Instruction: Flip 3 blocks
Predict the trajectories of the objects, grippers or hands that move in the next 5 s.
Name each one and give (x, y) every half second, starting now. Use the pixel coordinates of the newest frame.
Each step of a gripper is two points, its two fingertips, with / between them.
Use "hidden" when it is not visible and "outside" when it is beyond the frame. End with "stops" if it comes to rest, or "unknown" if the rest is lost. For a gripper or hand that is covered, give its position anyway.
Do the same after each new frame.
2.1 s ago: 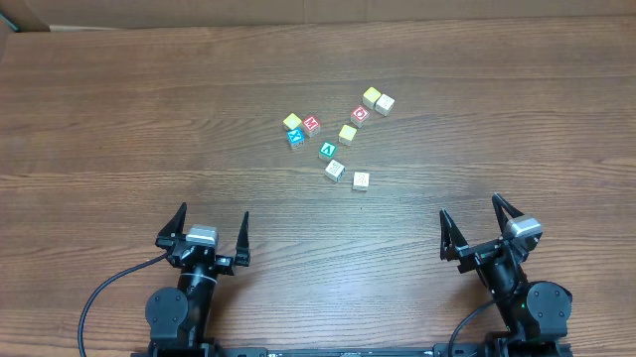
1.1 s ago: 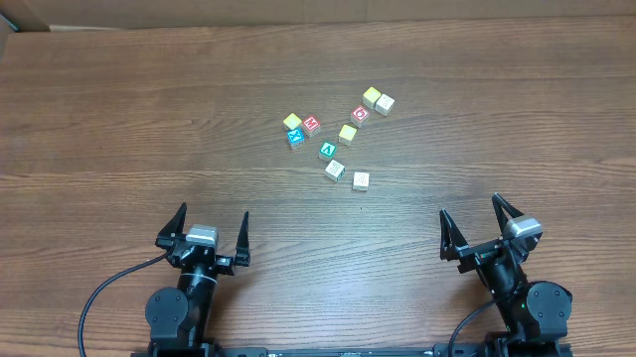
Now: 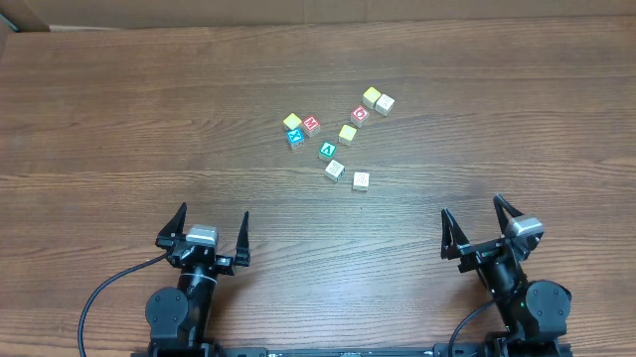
robot's left gripper: (187, 206)/(240, 213) (187, 206)/(240, 213) (187, 206)/(240, 213) (217, 211)/(263, 223) (215, 164)/(260, 163) (215, 155)/(259, 146) stops
robot's right gripper: (445, 210)/(493, 198) (437, 207)/(480, 197) (415, 224)/(453, 236) (405, 230)/(439, 238) (391, 208)/(434, 212) (391, 200)/(430, 206) (357, 179)/(393, 183) (351, 177)/(384, 185) (352, 179)/(378, 185) (356, 180)/(372, 184) (364, 187)/(377, 190)

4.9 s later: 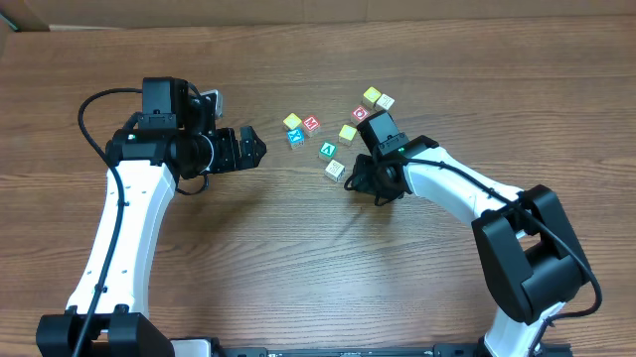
robot's left gripper: (216, 158)/(259, 148) (216, 158)/(259, 148) (216, 162)/(259, 152) (216, 164)/(260, 153) (216, 164)/(260, 153) (216, 165)/(260, 154) (269, 166)/(304, 168) (317, 174)/(347, 186) (322, 158)/(345, 169) (324, 167)/(342, 176) (334, 171)/(335, 171)
robot's right gripper: (360, 183)/(372, 186) (377, 191)/(390, 192) (364, 261)/(377, 262) (352, 256)/(367, 257) (352, 247)/(371, 250) (356, 237)/(380, 240) (405, 194)/(431, 203) (420, 219)/(447, 227) (420, 221)/(448, 229) stops

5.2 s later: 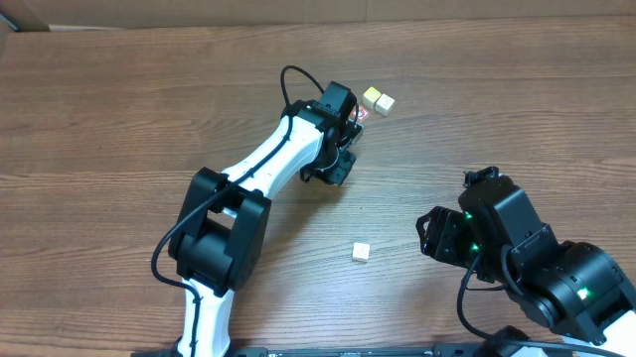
robot's left gripper: (332, 174)/(333, 175) (323, 166)/(325, 166) (305, 194)/(307, 195) (323, 240)/(325, 241) (329, 247)/(331, 248) (335, 249)/(337, 249) (337, 247)/(340, 247) (344, 249)/(347, 250) (335, 250)/(354, 251) (337, 241)/(356, 242) (316, 200)/(338, 202)
robot's right gripper: (421, 224)/(450, 232) (423, 228)/(452, 236) (425, 232)/(455, 240) (425, 233)/(455, 241) (424, 235)/(454, 243) (424, 235)/(454, 243) (424, 236)/(454, 244) (426, 239)/(456, 247) (426, 240)/(456, 248) (424, 237)/(454, 245) (415, 232)/(445, 240)

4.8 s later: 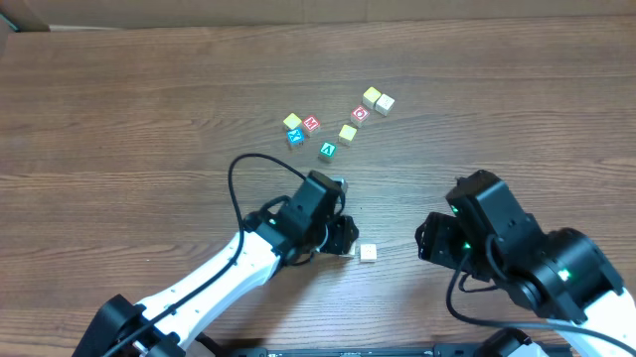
robot's left gripper: (332, 228)/(352, 230) (309, 148)/(336, 149) (317, 147)/(340, 152) (317, 151)/(333, 155) (319, 151)/(332, 154) (321, 151)/(330, 154) (325, 150)/(327, 150) (316, 145)/(338, 151) (318, 143)/(337, 148) (320, 151)/(336, 155) (323, 150)/(334, 153)

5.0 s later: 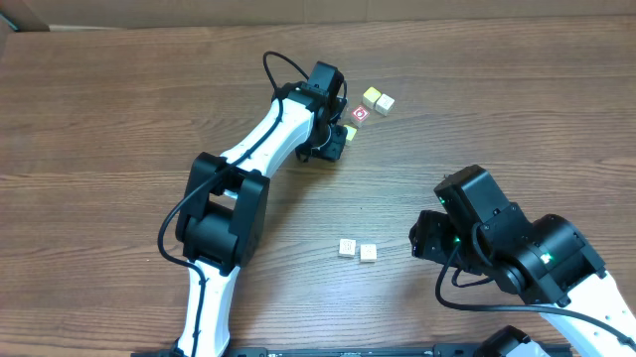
robot's left gripper: (323, 150)/(334, 153) (327, 142)/(333, 143) (319, 155)/(324, 156) (318, 196)/(322, 197) (322, 251)/(326, 251) (324, 248)/(330, 248) (321, 247)/(335, 248) (309, 252)/(316, 252) (320, 267)/(322, 268) (325, 273)/(327, 273) (333, 269)/(334, 269)
robot's right gripper: (414, 235)/(444, 242) (414, 235)/(444, 242) (415, 236)/(444, 244) (418, 241)/(447, 248) (408, 248)/(438, 253) stops

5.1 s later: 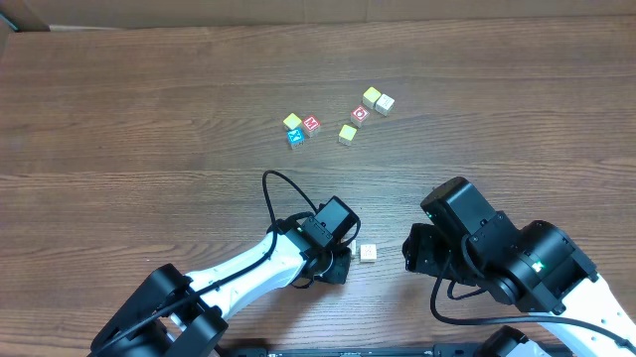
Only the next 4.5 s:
robot's left gripper: (333, 268)/(335, 269) (334, 264)/(335, 264) (333, 271)/(333, 271) (294, 265)/(300, 266) (295, 245)/(301, 245) stops
robot's right gripper: (407, 249)/(437, 255) (407, 250)/(437, 256) (406, 249)/(438, 256) (414, 243)/(414, 243) (400, 254)/(401, 254) (394, 261)/(395, 261) (386, 260)/(387, 260) (379, 258)/(379, 258) (374, 258)/(374, 258) (371, 254)/(372, 254)

